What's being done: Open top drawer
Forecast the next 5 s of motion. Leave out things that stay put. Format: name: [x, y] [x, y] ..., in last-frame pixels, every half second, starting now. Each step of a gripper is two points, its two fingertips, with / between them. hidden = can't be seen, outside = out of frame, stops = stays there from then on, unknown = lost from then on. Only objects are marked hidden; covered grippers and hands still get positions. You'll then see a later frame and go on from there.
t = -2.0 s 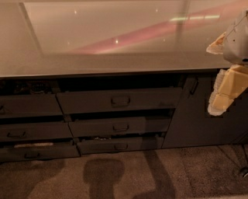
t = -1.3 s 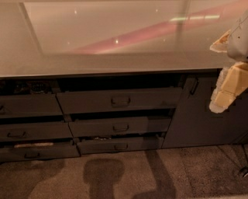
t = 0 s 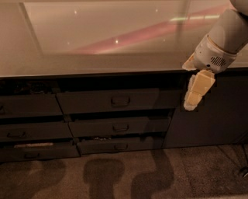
robot gripper with yellow fingers: [183, 67]/[188, 109] [177, 73]/[184, 116] [161, 90]/[176, 139] [158, 91]/[174, 142] [155, 91]/[173, 144] [152, 92]/[170, 147] [149, 92]/[167, 150] [149, 93]/[167, 149] [155, 89]/[171, 139] [160, 85]/[175, 128] [162, 83]/[176, 124]

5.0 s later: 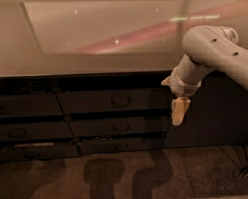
robot gripper with yellow fingers: [162, 83]/[176, 124] [162, 81]/[176, 127] [161, 83]/[177, 131] [160, 83]/[176, 130] [157, 82]/[174, 128] [155, 81]/[172, 127] [156, 80]/[172, 125] [162, 81]/[175, 120] [161, 83]/[173, 119] [155, 85]/[169, 120] [150, 87]/[164, 120]

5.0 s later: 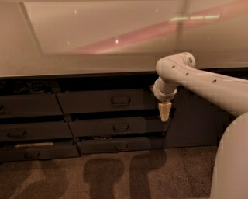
dark drawer with metal handle: [119, 98] [119, 98] [119, 99] [119, 99] [119, 100] [119, 101] [120, 102] [120, 104] [120, 104] [120, 105] [120, 106]
robot gripper with yellow fingers: [150, 87]/[164, 120] [150, 87]/[163, 119] [150, 88]/[158, 112] [150, 88]/[155, 106] [151, 89]/[155, 104] [151, 90]/[155, 103] [151, 91]/[155, 102] [155, 94]/[158, 102] [156, 95]/[158, 102] [155, 98]/[158, 104] [155, 106]/[157, 110]

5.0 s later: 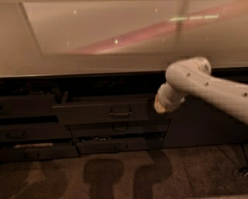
robot gripper with yellow fingers: [155, 106]/[157, 110] [153, 130]/[156, 135] [153, 139]/[155, 143] [153, 137]/[155, 142] [152, 129]/[154, 134] [147, 112]/[161, 141] [144, 103]/[167, 147] [147, 113]/[160, 138] [149, 116]/[156, 130] [150, 116]/[154, 123] [152, 109]/[154, 113]

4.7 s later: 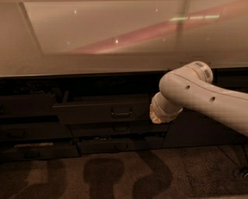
robot gripper with yellow fingers: [150, 116]/[153, 121] [152, 105]/[155, 109] [155, 94]/[157, 97] [151, 96]/[154, 100] [148, 98]/[150, 102] [148, 98]/[151, 102] [148, 98]/[151, 103] [145, 99]/[148, 105] [144, 100]/[147, 105] [144, 100]/[147, 105] [146, 98]/[148, 102]

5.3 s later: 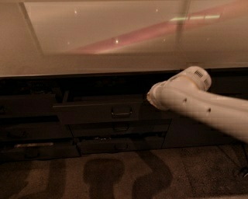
dark drawer with metal handle: [120, 106] [120, 106] [120, 106] [120, 106] [120, 106] [120, 108] [121, 111] [121, 114] [121, 119] [122, 122] [122, 122]
robot gripper with yellow fingers: [147, 96]/[150, 101] [155, 94]/[157, 98] [154, 89]/[157, 94] [159, 93]/[162, 99] [159, 94]/[162, 99] [159, 95]/[162, 101] [159, 99]/[162, 104] [158, 104]/[162, 109] [158, 111]/[161, 116] [159, 108]/[163, 116] [158, 100]/[166, 116]

